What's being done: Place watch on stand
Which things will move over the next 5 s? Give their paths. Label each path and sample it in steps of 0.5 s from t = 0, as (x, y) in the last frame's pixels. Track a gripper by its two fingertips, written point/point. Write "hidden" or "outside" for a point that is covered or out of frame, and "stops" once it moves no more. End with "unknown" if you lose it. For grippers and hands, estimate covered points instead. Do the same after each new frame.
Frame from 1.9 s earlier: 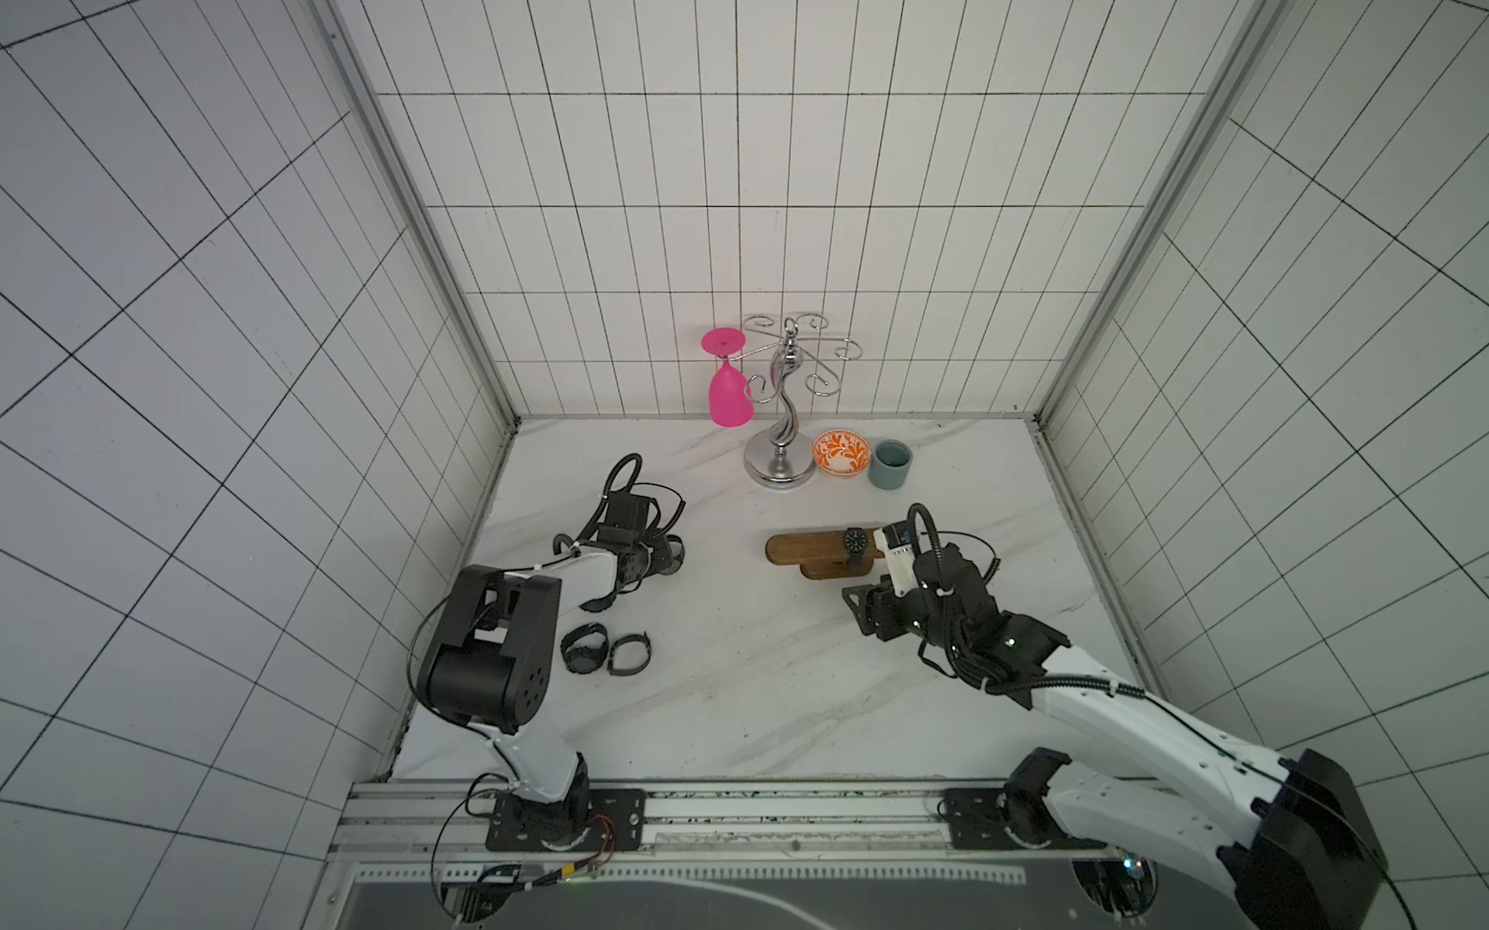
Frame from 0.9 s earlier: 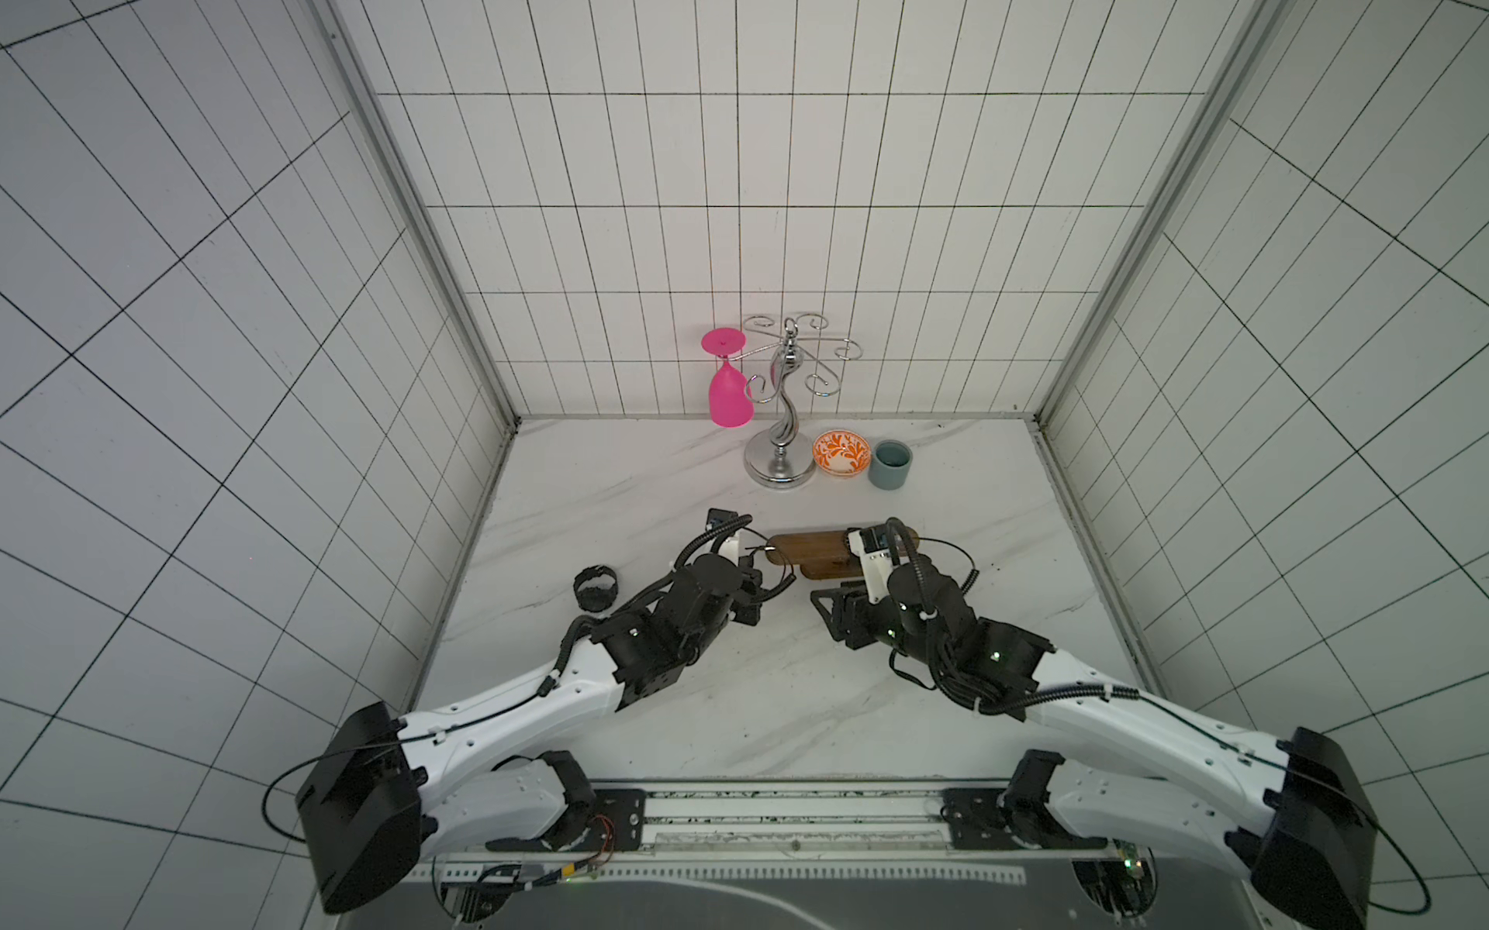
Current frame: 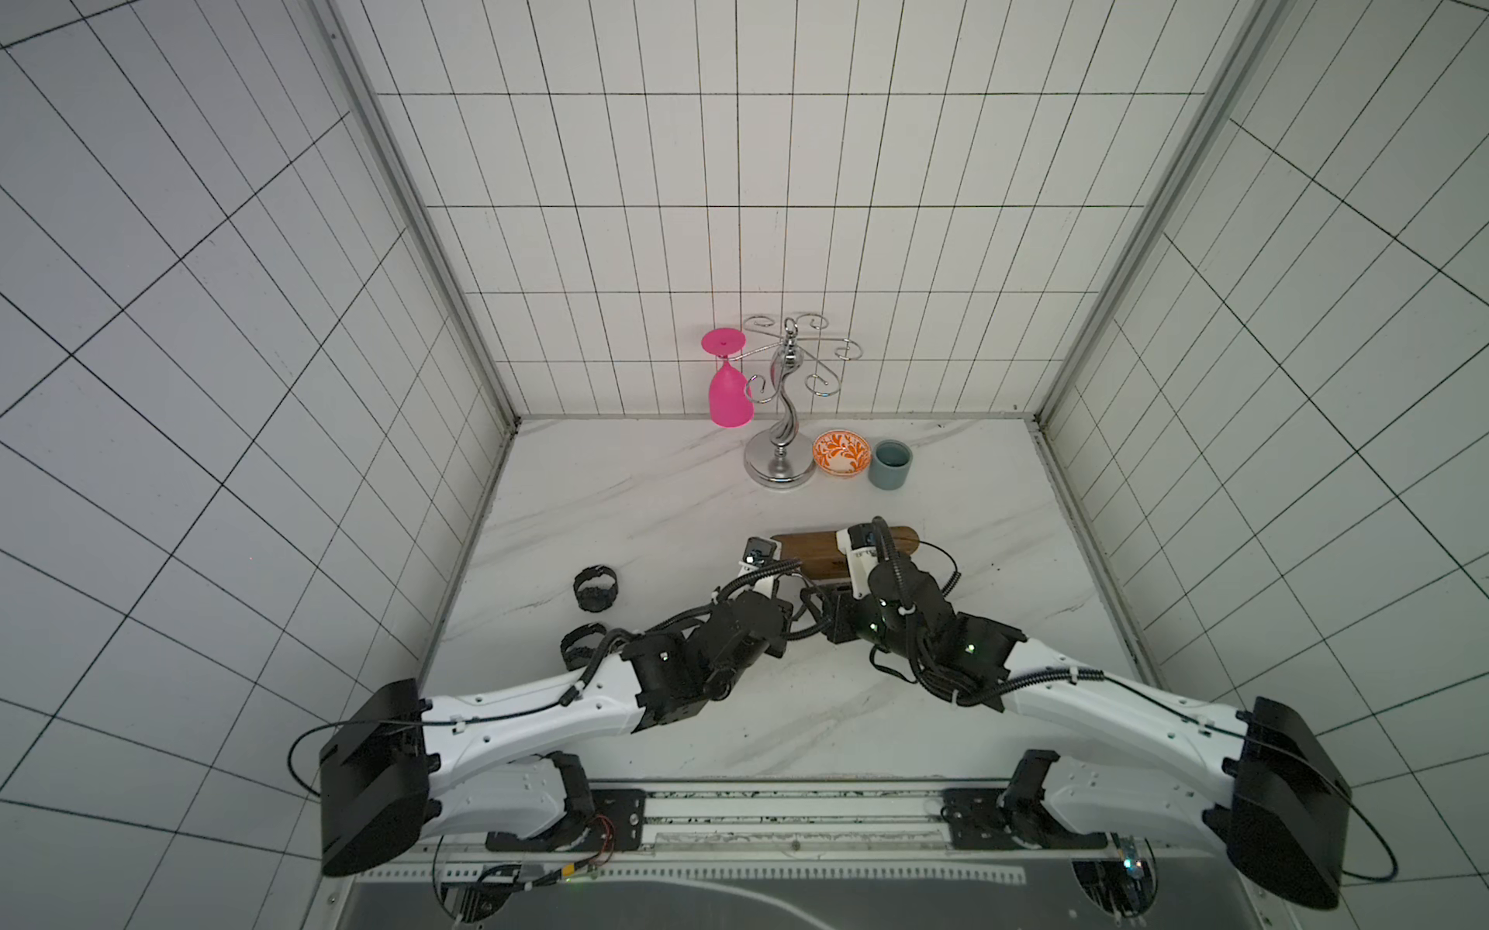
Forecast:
black wristwatch: hidden (805, 607) (820, 586) (826, 577) (820, 585) (816, 594) (818, 595) (805, 585) (768, 557) (760, 557) (773, 570)
robot's left gripper: (775, 585)/(776, 585) (781, 579)/(800, 587) (758, 581)/(798, 610) (791, 583)/(819, 619) (810, 588)/(832, 627) (821, 600)/(833, 628) (834, 602)/(839, 613) (826, 594)/(827, 595) (786, 554)/(787, 554) (775, 549)/(775, 549) (790, 561)/(790, 561)
robot's right gripper: (801, 594)/(817, 592) (810, 591)/(812, 591) (841, 557)/(842, 557) (840, 556)/(841, 555) (827, 568)/(828, 567) (819, 574)/(819, 573) (814, 578)/(816, 577) (811, 580)/(814, 577) (826, 577)/(847, 561) (795, 613)/(828, 578) (783, 606)/(820, 570)

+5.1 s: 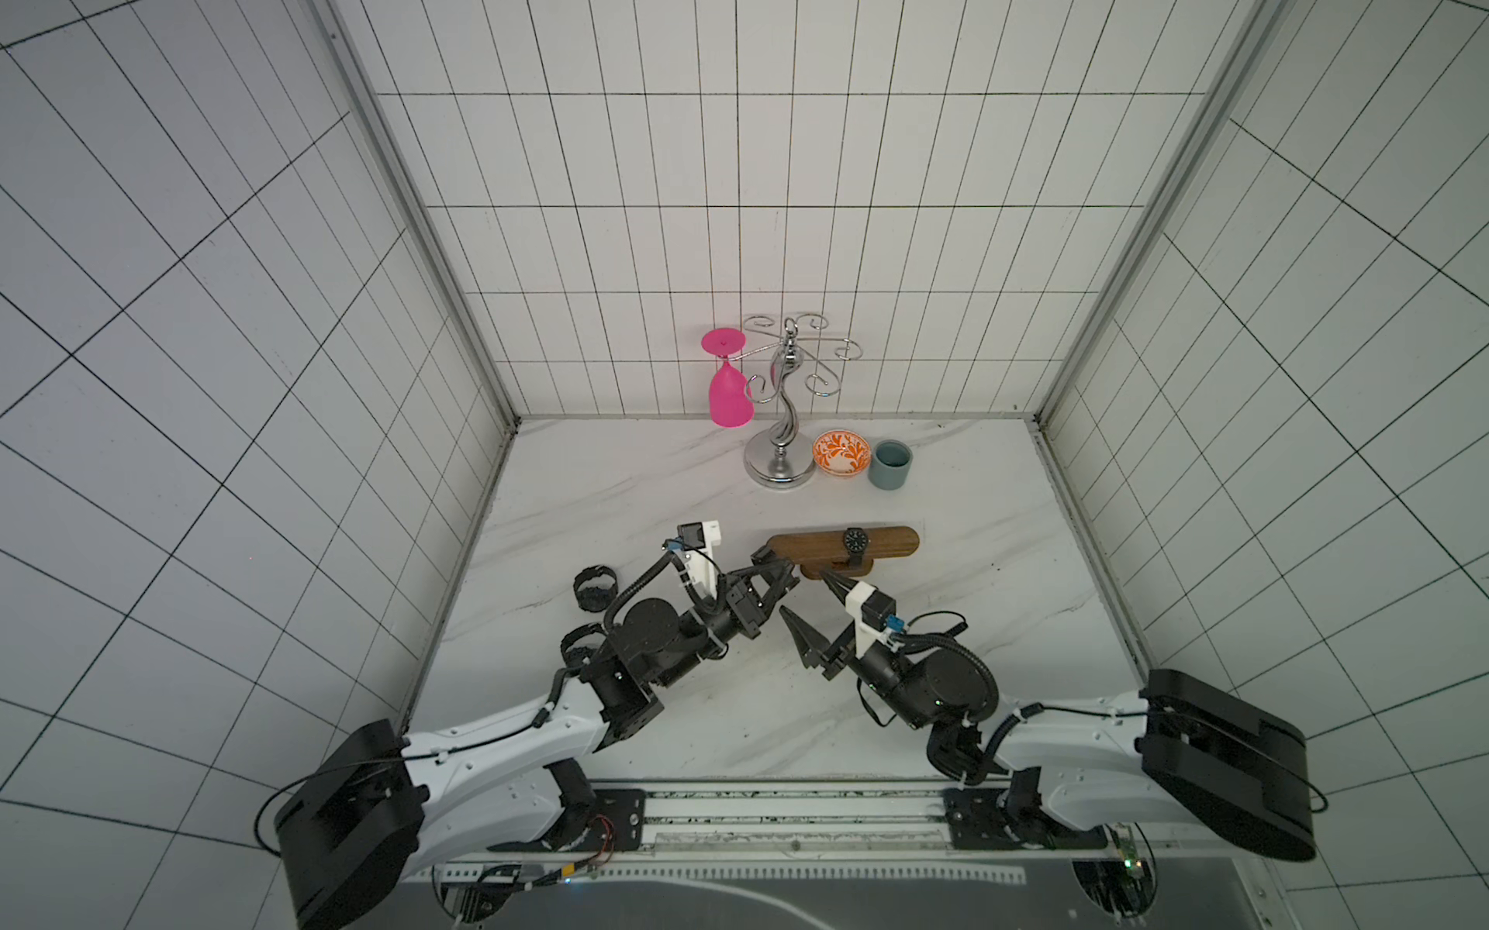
black wristwatch: (775, 572) (779, 579) (779, 581) (779, 581) (779, 581) (786, 581) (826, 584) (882, 546) (933, 539) stops
robot's left gripper: (790, 561)/(790, 561) (796, 568)/(797, 568) (795, 569)/(796, 569) (798, 572)/(798, 572) (798, 571)/(798, 571) (788, 567)/(796, 567) (753, 550)/(771, 550) (733, 536)/(758, 535) (744, 541)/(771, 538) (757, 554)/(781, 551) (770, 554)/(787, 552)
robot's right gripper: (781, 608)/(817, 571) (778, 606)/(812, 575) (778, 606)/(809, 578) (778, 608)/(804, 582) (778, 608)/(801, 585) (786, 604)/(807, 584) (824, 594)/(845, 580) (874, 552)/(898, 545) (924, 537)/(948, 537) (929, 538)/(952, 540) (917, 534)/(939, 536)

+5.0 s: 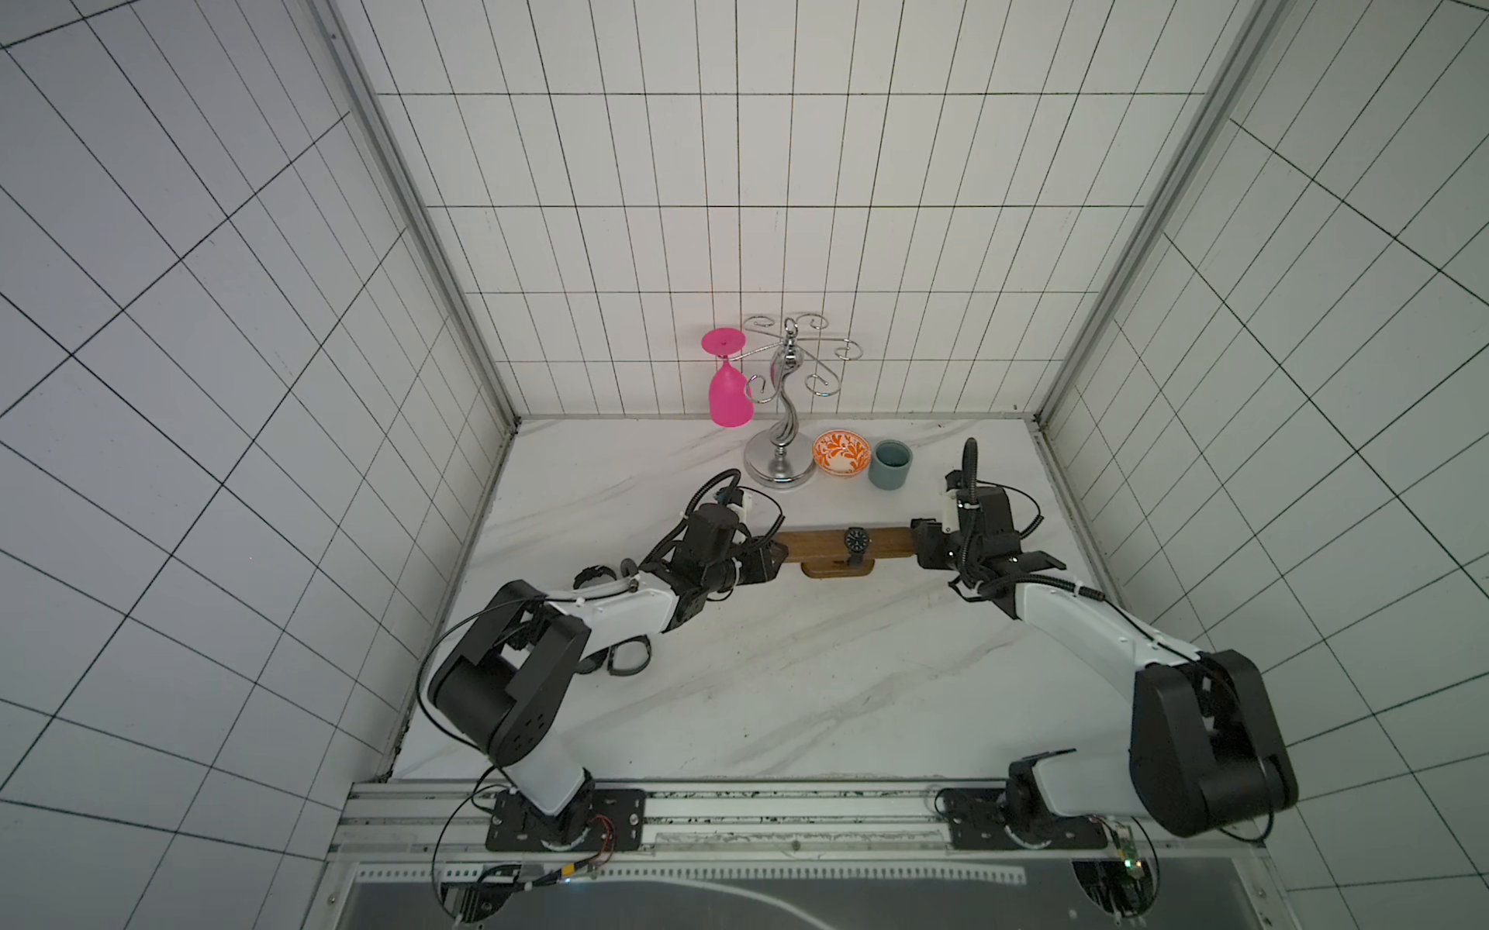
black wristwatch: (926, 539) (921, 542) (917, 537) (904, 538) (891, 539) stops
robot's left gripper: (770, 554)/(787, 552) (776, 548)/(793, 546) (763, 534)/(795, 532) (772, 544)/(797, 543) (778, 547)/(801, 547) (777, 546)/(801, 546) (747, 542)/(779, 542) (642, 620)/(681, 611) (602, 664)/(639, 643) (599, 675)/(626, 658) (612, 668)/(619, 664)
robot's right gripper: (916, 534)/(939, 536) (911, 537)/(933, 538) (906, 536)/(930, 536) (897, 537)/(920, 536) (881, 538)/(905, 537) (876, 539)/(906, 537) (887, 518)/(919, 516) (877, 565)/(907, 561) stops

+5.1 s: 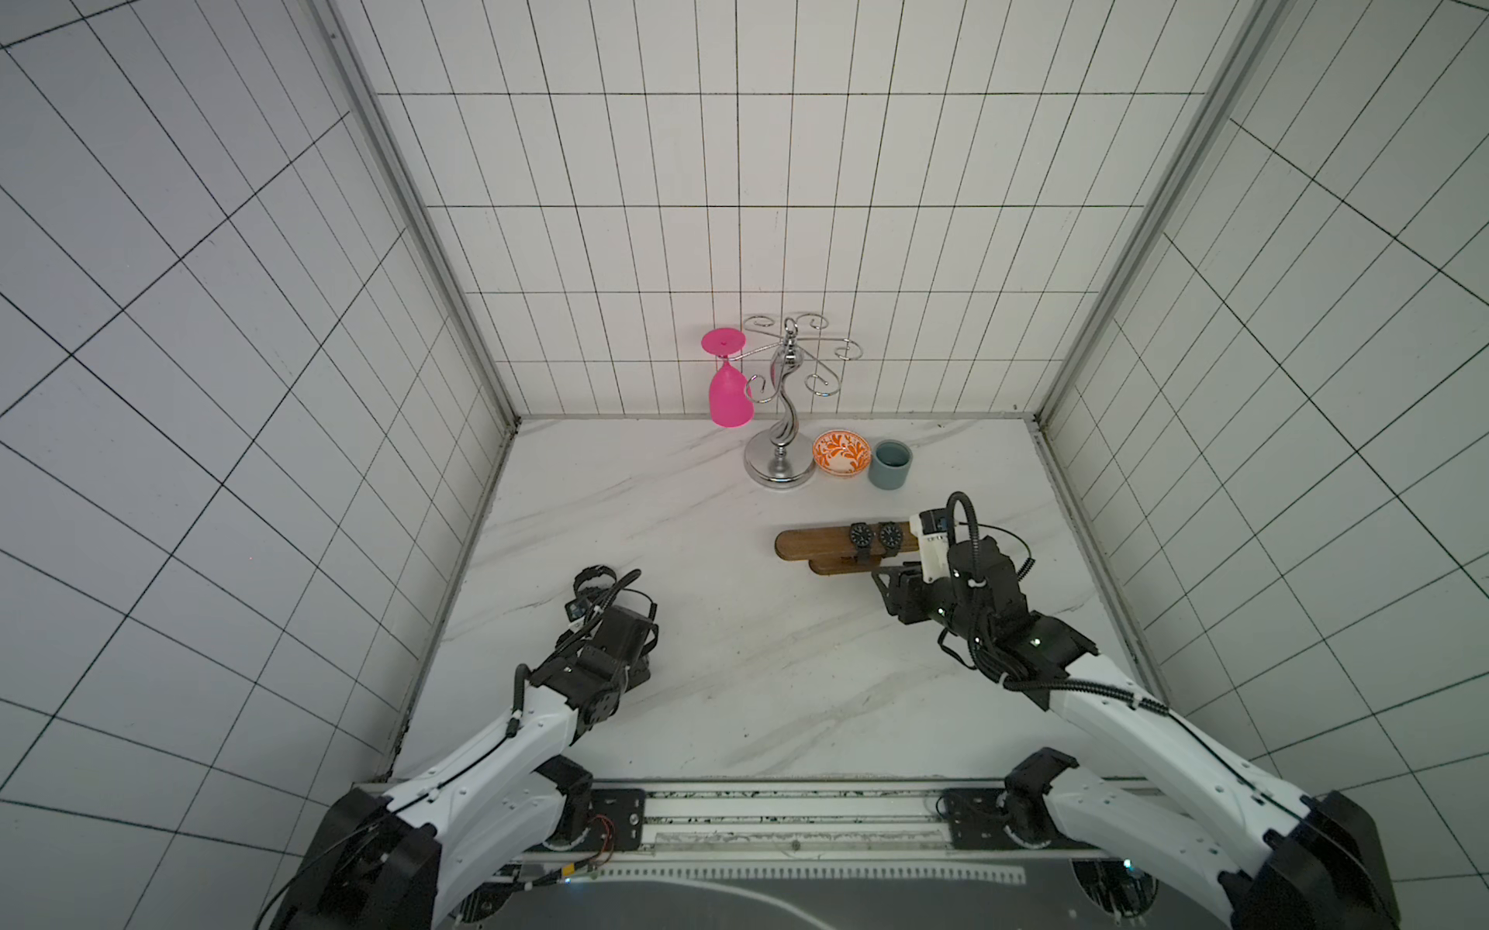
black round-faced wristwatch: hidden (700, 609) (791, 602) (804, 608) (818, 614) (829, 617) (830, 608) (830, 599) (821, 584) (805, 578) (817, 594)
robot's left gripper: (616, 666)/(619, 664) (690, 614)/(694, 614) (785, 588)/(788, 591) (825, 590)/(827, 594) (833, 599)/(835, 603) (823, 586)/(834, 605) (814, 581)/(833, 608) (824, 591)/(825, 592) (801, 567)/(802, 568) (795, 554)/(796, 555) (803, 571)/(805, 572)
robot's right gripper: (873, 572)/(902, 568) (876, 569)/(904, 564) (868, 587)/(888, 577) (843, 608)/(858, 593) (827, 620)/(837, 610) (829, 619)/(831, 617) (833, 608)/(834, 607) (833, 602)/(835, 600) (829, 602)/(846, 588) (822, 605)/(842, 591) (817, 593)/(833, 586)

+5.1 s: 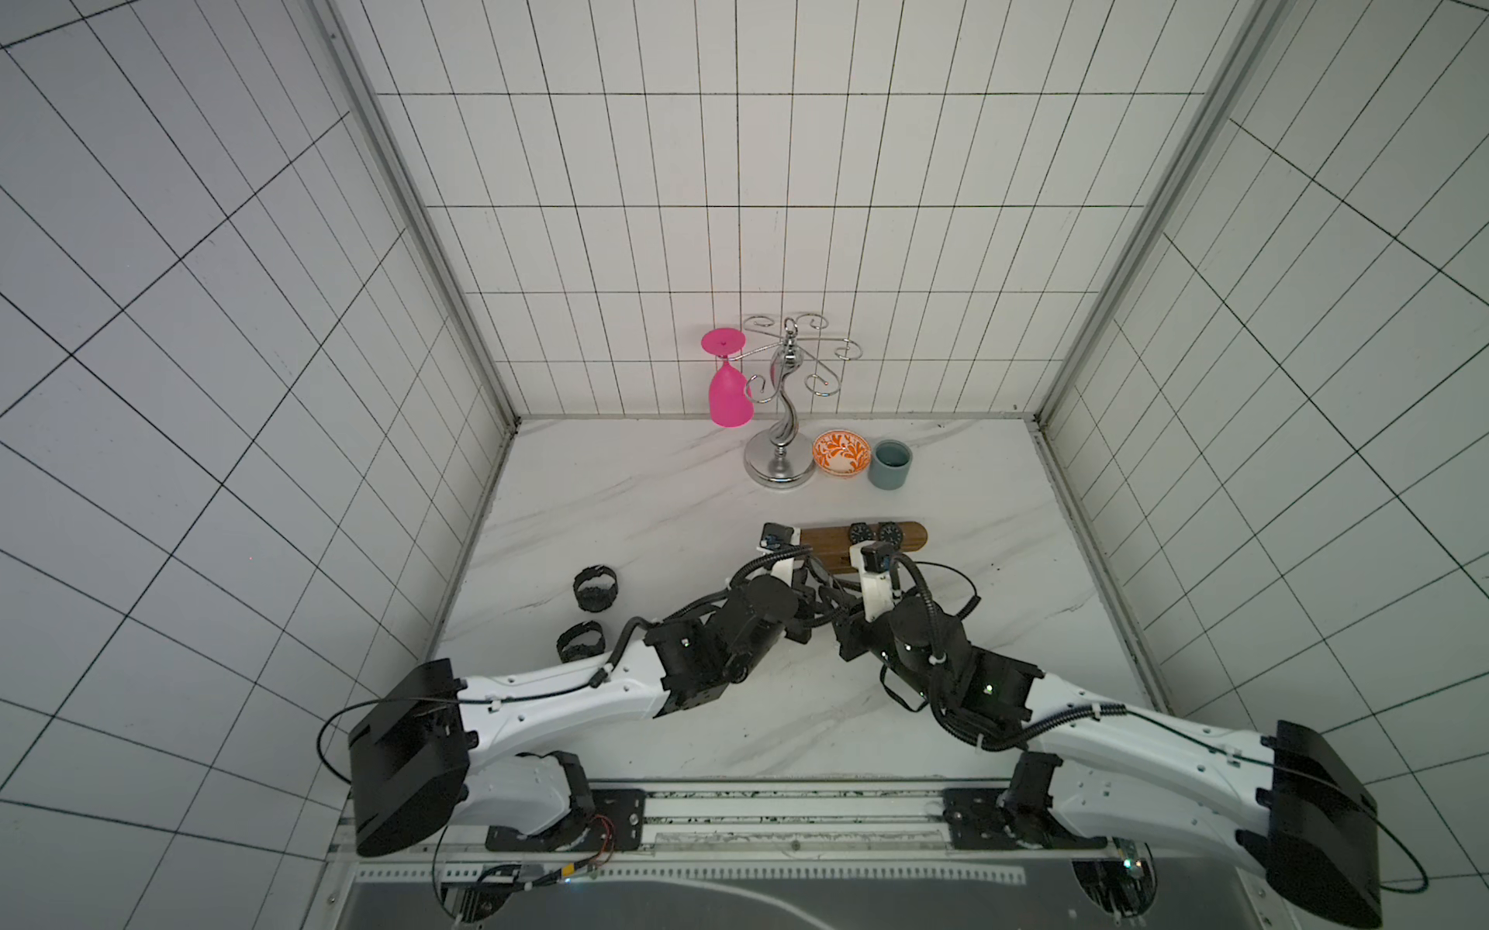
black round-faced wristwatch: (819, 598) (824, 600) (828, 579) (824, 591) (823, 604) (825, 610) (818, 616) (818, 624) stops
robot's left gripper: (804, 574)/(805, 574) (805, 577)/(806, 577) (803, 585)/(823, 596) (796, 591)/(820, 620) (824, 621)/(829, 632) (830, 628)/(830, 629) (830, 635)/(830, 636) (828, 642)/(828, 644) (837, 649)/(837, 651) stops
robot's right gripper: (820, 590)/(834, 584) (825, 586)/(830, 585) (842, 566)/(843, 565) (842, 578)/(843, 577) (830, 594)/(831, 593) (833, 595)/(833, 594) (844, 600)/(862, 580) (835, 629)/(862, 606) (817, 629)/(845, 612) (814, 631)/(840, 619) (814, 629)/(834, 619)

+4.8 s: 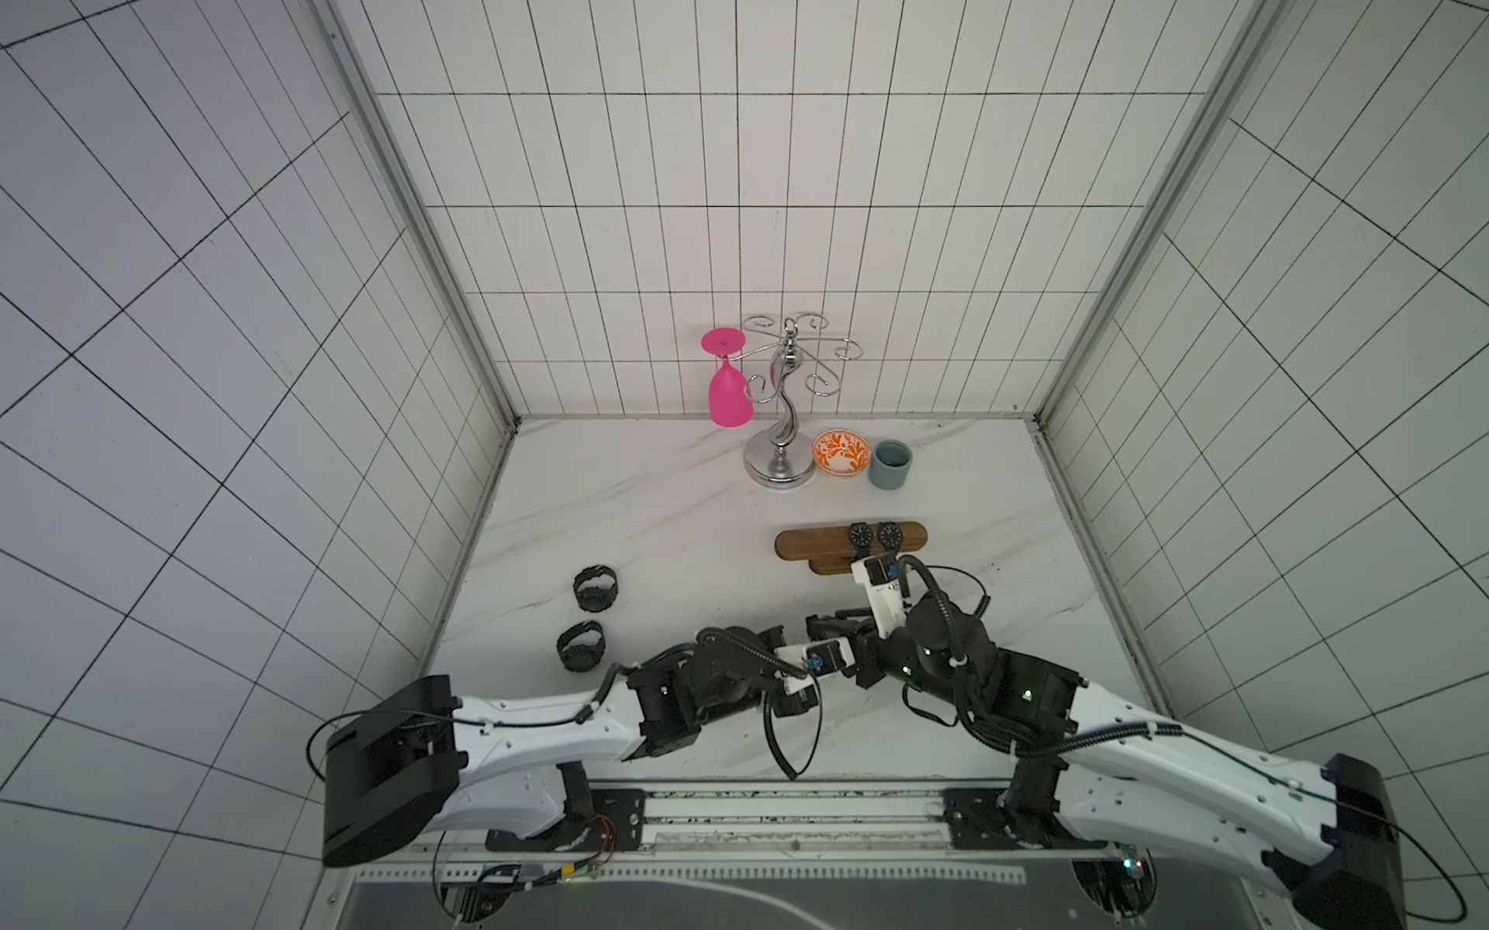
black round-faced wristwatch: (824, 630) (824, 630) (838, 623) (893, 574) (952, 544) (949, 535) (936, 539) (928, 542) (919, 544) stops
robot's left gripper: (839, 651)/(839, 652) (837, 650)/(837, 651) (835, 643)/(840, 655) (800, 585)/(826, 618) (737, 527)/(773, 535) (761, 541)/(793, 541) (776, 538)/(798, 536) (783, 528)/(799, 527) stops
robot's right gripper: (814, 628)/(835, 618) (814, 629)/(833, 620) (829, 613)/(849, 606) (884, 560)/(906, 557) (941, 522)/(965, 525) (940, 516)/(962, 518) (919, 526)/(940, 526) (910, 528)/(930, 528) (903, 529)/(923, 527) (897, 529)/(921, 526) (906, 517)/(931, 516)

